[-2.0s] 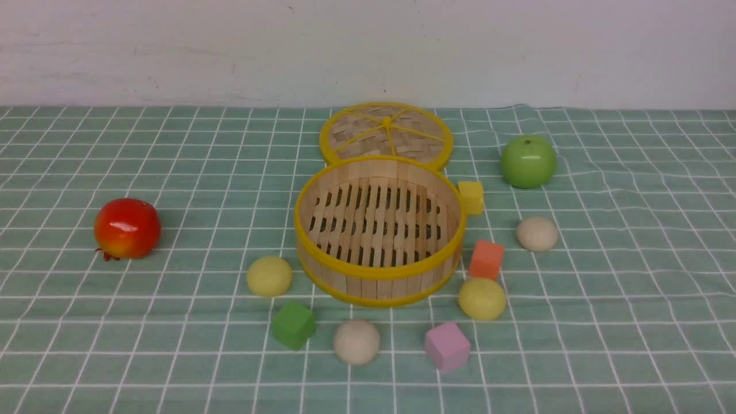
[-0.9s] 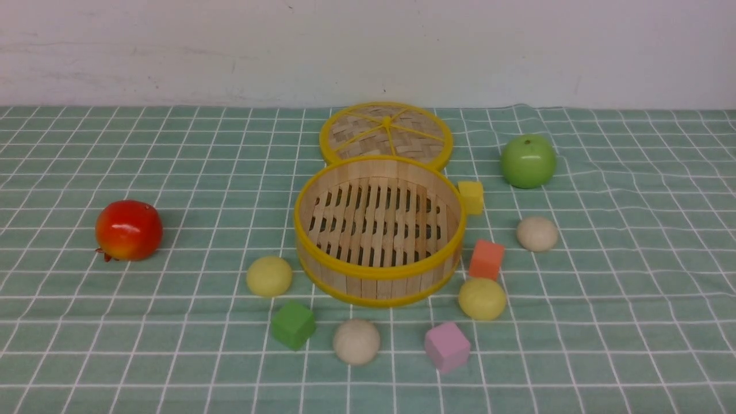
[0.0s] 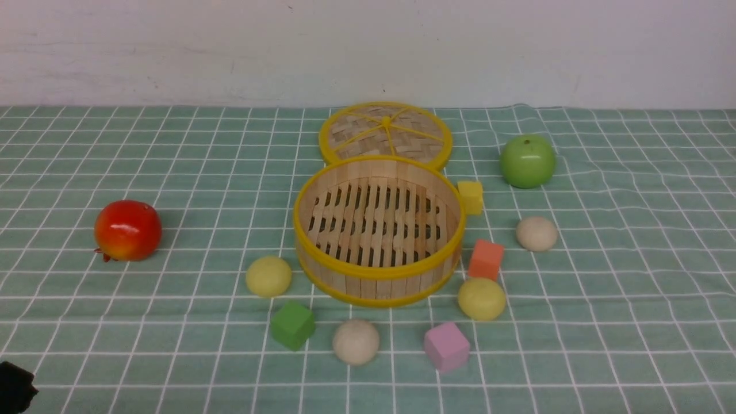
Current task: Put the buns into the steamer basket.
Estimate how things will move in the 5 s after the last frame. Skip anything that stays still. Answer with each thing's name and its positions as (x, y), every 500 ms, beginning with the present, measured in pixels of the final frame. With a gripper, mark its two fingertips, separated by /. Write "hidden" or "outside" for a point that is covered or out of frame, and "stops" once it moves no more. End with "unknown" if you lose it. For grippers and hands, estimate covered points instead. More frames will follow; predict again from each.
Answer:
yellow bun: (269, 276) (269, 276) (269, 276) (269, 276) (269, 276) (270, 273) (264, 272) (299, 240) (338, 214) (340, 224) (340, 224)
robot's left gripper: (12, 389)/(17, 376) (76, 379)/(76, 379) (235, 318)/(235, 318) (260, 257)/(263, 258) (253, 256)/(279, 261) (262, 263)/(278, 266) (265, 265)/(265, 265) (294, 190)/(295, 190) (332, 213)/(342, 217) (302, 170)/(330, 175) (360, 328)/(371, 334)

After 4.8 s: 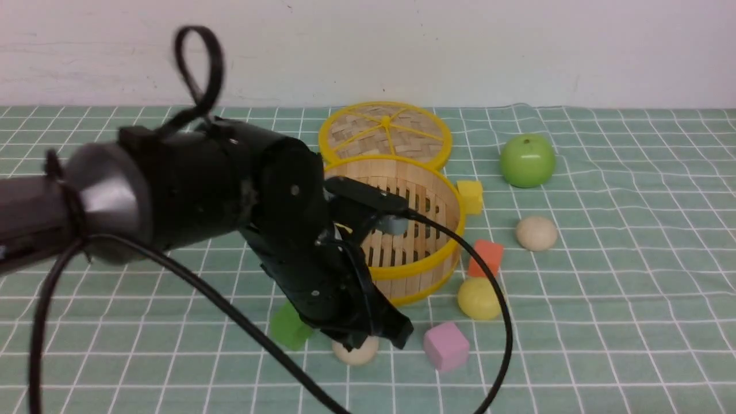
white bun: (357, 342) (357, 342) (361, 324) (372, 279) (380, 244) stops
robot's left gripper: (357, 333)/(358, 334) (357, 317)/(379, 330) (347, 319)/(369, 332) (353, 333)/(353, 333) (388, 212)/(388, 212) (372, 229)/(384, 234) (369, 107)/(377, 108) (172, 271)/(172, 271) (72, 354)/(72, 354) (75, 360)/(75, 360) (78, 363)/(78, 363)

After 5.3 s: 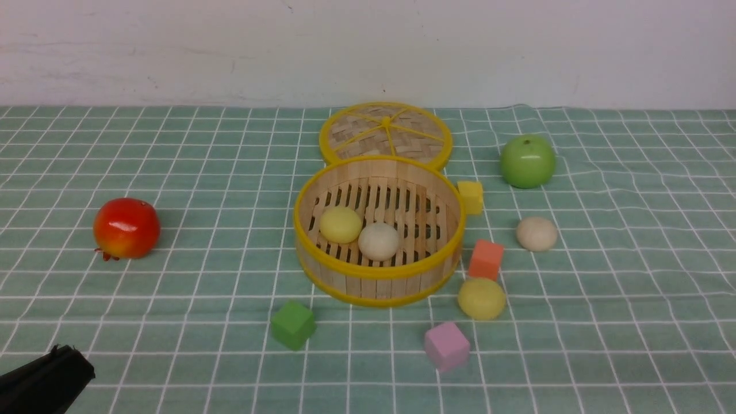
yellow bun: (482, 298) (482, 298) (482, 298) (481, 298) (445, 258) (409, 219) (386, 194) (383, 190) stops
white bun: (537, 233) (537, 233) hidden hidden hidden hidden (537, 233) (537, 233) (537, 233) (520, 205) (493, 173)
robot's right gripper: outside (579, 322)/(580, 322) (480, 273)/(501, 266) (464, 284)/(484, 278) (481, 279)/(481, 279) (410, 156)/(411, 156) (372, 177)/(401, 169) (509, 149)/(538, 144) (526, 214)/(546, 213) (528, 221)/(540, 219) (487, 152)/(488, 152)

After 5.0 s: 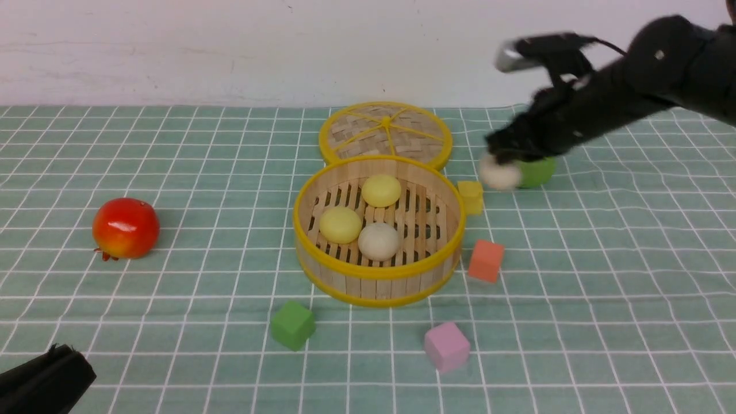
white bun: (500, 171) (419, 197) (410, 214) stops
robot's left gripper: (75, 362)/(82, 366) (74, 361)/(83, 367) (74, 361)/(83, 367) (73, 360)/(84, 367) (73, 360)/(84, 368) (72, 360)/(85, 368) (72, 360)/(86, 370) (72, 360)/(87, 371) (58, 344)/(71, 352) outside outside
robot's right gripper: (499, 155)/(500, 155) (415, 189)/(422, 186) (416, 164)/(450, 150) (679, 181)/(695, 176) outside outside outside outside stops

